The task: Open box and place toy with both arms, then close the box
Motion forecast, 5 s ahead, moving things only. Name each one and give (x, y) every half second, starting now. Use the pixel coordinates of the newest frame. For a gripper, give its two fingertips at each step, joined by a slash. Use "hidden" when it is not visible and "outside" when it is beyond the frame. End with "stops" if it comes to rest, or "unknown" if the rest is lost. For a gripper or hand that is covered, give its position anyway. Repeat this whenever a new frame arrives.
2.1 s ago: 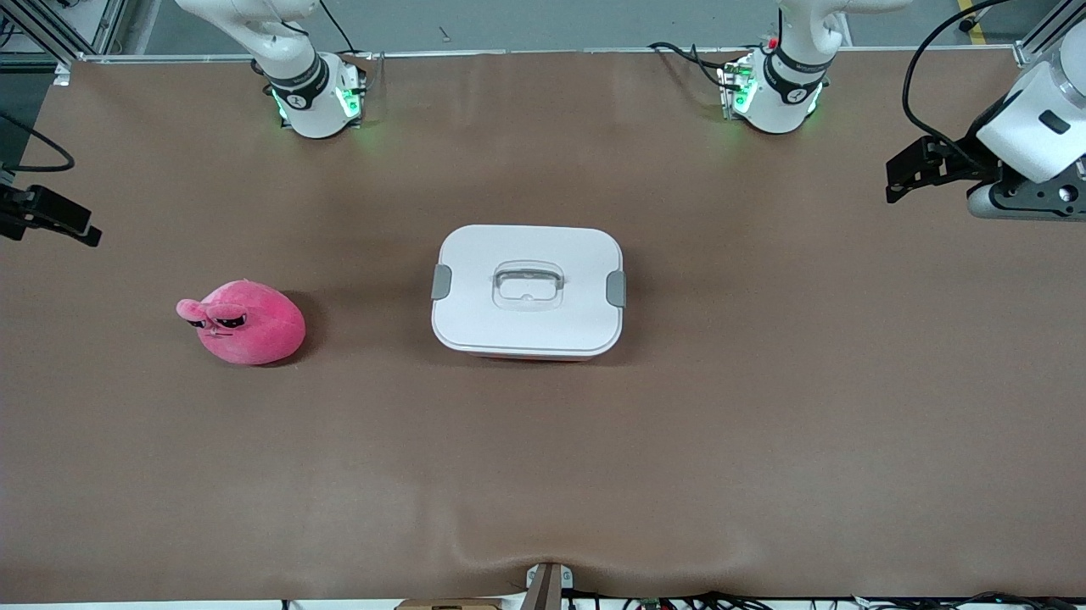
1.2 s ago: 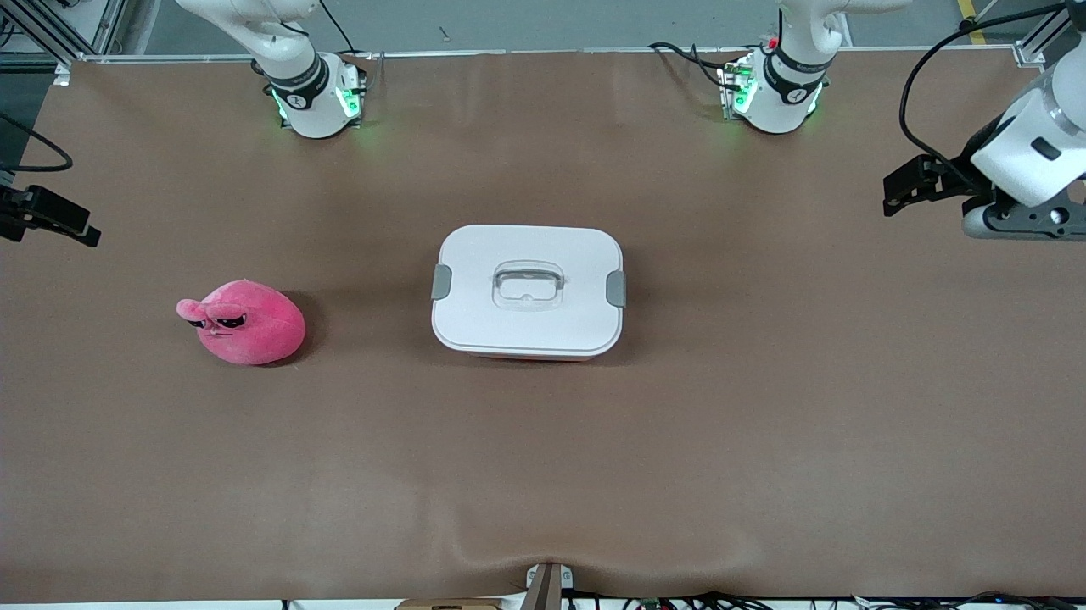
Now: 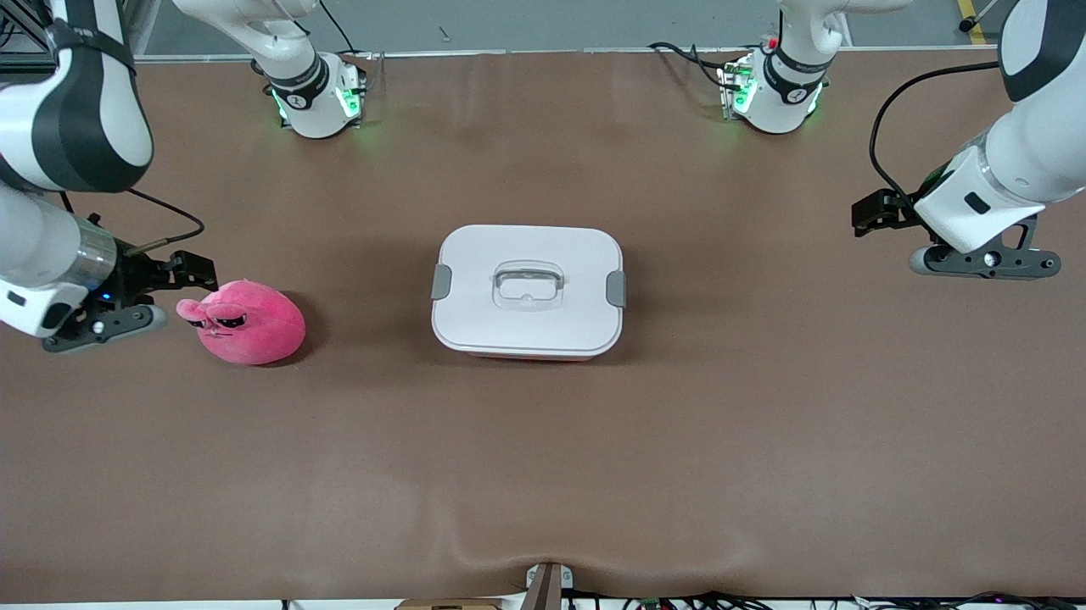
robot's left gripper: (860, 231)/(930, 234) (870, 235)/(939, 229) (817, 245)/(880, 229) (715, 259)/(771, 234) (630, 263)/(674, 227) (570, 274)/(599, 231) (538, 283)/(552, 238) (527, 291)/(532, 250) (525, 294)/(526, 258) (527, 289)/(527, 267) (527, 281)/(527, 278)
robot's right gripper: (154, 304)/(212, 285) (181, 315)/(226, 277) (210, 327)/(236, 279) (211, 334)/(230, 285) (214, 334)/(231, 286) (218, 325)/(231, 288) (224, 304)/(226, 299) (210, 302)/(212, 298) (215, 305)/(216, 301) (212, 306)/(213, 301) (225, 305)/(225, 301)

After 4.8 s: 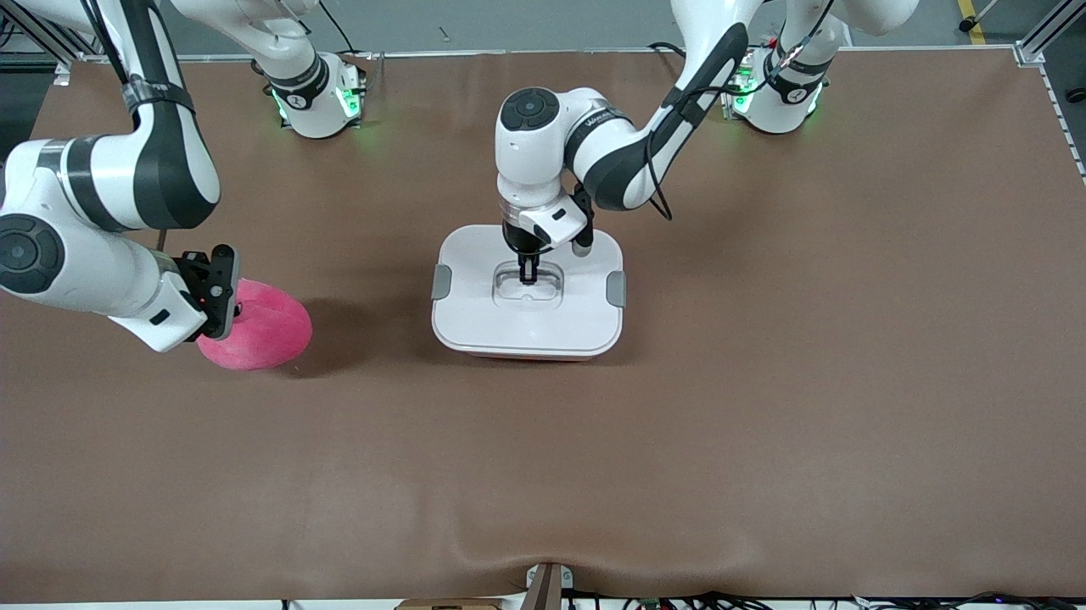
pink plush toy: (255, 325) (270, 324) (280, 322) (287, 316) (330, 309) (405, 309) (443, 289) (478, 271) (478, 269) (477, 267) (490, 271)
white box lid with grey handle: (528, 290) (529, 288) (528, 286) (543, 290) (632, 286) (735, 286) (787, 276) (835, 268) (841, 267) stops
robot's left gripper: (527, 285)/(527, 274) (527, 282)/(527, 279) (524, 280)/(525, 277) (539, 282)/(540, 279) (635, 282)/(636, 278) (737, 283)/(740, 280) (807, 274)/(810, 271) (844, 268)/(847, 266) (855, 267)/(858, 265) stops
robot's right gripper: (217, 306)/(218, 301) (229, 305)/(230, 300) (238, 304)/(238, 300) (246, 291)/(246, 287) (304, 281)/(302, 277) (385, 278)/(383, 275) (453, 239)/(449, 237) (471, 227)/(467, 226) stops

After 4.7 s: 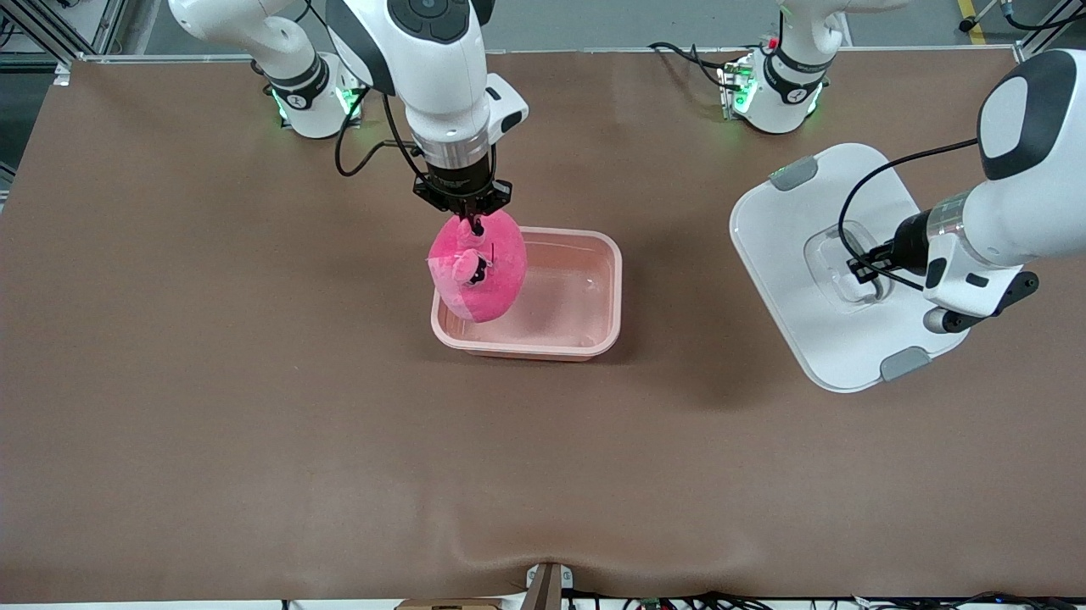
pink plush toy: (477, 266) (501, 276) (525, 285) (545, 293) (547, 293) hidden hidden hidden hidden hidden hidden
white box lid with grey handle: (848, 266) (844, 265) (840, 265) (819, 266) (723, 277) (649, 283) (589, 286) (547, 288) (535, 290) stops
robot's left gripper: (853, 267)/(857, 265) (852, 267)/(855, 264) (851, 266)/(855, 264) (825, 264)/(828, 262) (718, 275)/(721, 272) (624, 286)/(626, 282) (573, 288)/(574, 284) (545, 284)/(546, 281) (533, 285)/(534, 282) stops
robot's right gripper: (470, 223)/(466, 222) (470, 223)/(463, 223) (491, 224)/(442, 218) (485, 234)/(429, 216) (399, 284)/(357, 246) (305, 322)/(284, 269) (224, 320)/(238, 259) (146, 303)/(190, 247) (89, 292)/(155, 254) (37, 274)/(116, 258) (54, 241)/(122, 242)

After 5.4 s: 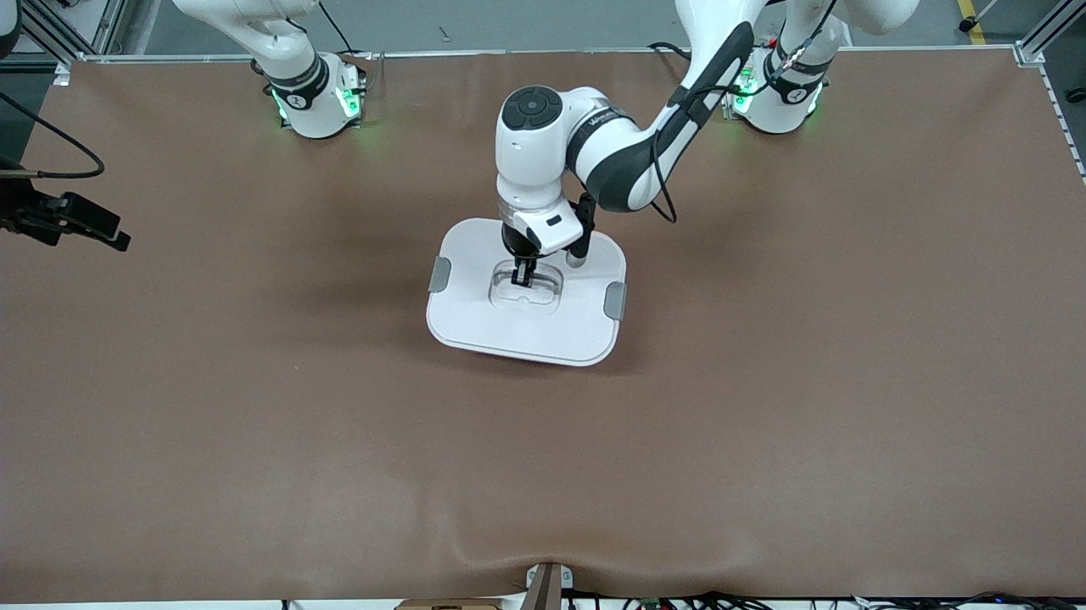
robot's left gripper: (524, 285)/(525, 282) (525, 286)/(526, 282) (527, 285)/(527, 282) (527, 285)/(528, 282) (528, 285)/(528, 282) (528, 284)/(529, 281) (530, 293)/(533, 279) (531, 306)/(540, 263) (562, 307)/(576, 261) (637, 316)/(662, 268) (719, 309)/(761, 267)
robot's right gripper: (60, 239)/(124, 244) (50, 237)/(116, 243) (52, 238)/(118, 244) (38, 232)/(109, 233) (3, 228)/(77, 228) outside/(73, 227) (8, 225)/(83, 225) (9, 226)/(84, 225) (4, 225)/(79, 225) outside/(76, 223) outside/(70, 221)

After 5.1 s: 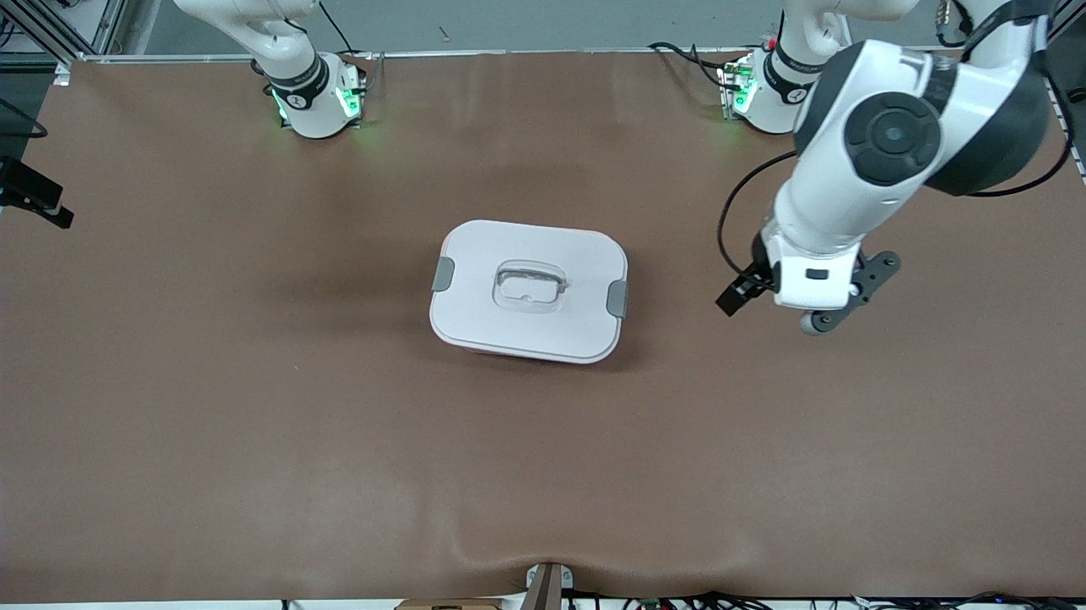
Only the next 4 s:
robot's left gripper: (730, 306)/(774, 266) (793, 281)/(851, 253) (837, 246)/(905, 230) (869, 225)/(940, 213) (891, 192)/(964, 184) (891, 169)/(965, 162) (887, 174)/(961, 167) (891, 178)/(965, 170) (897, 178)/(972, 170)

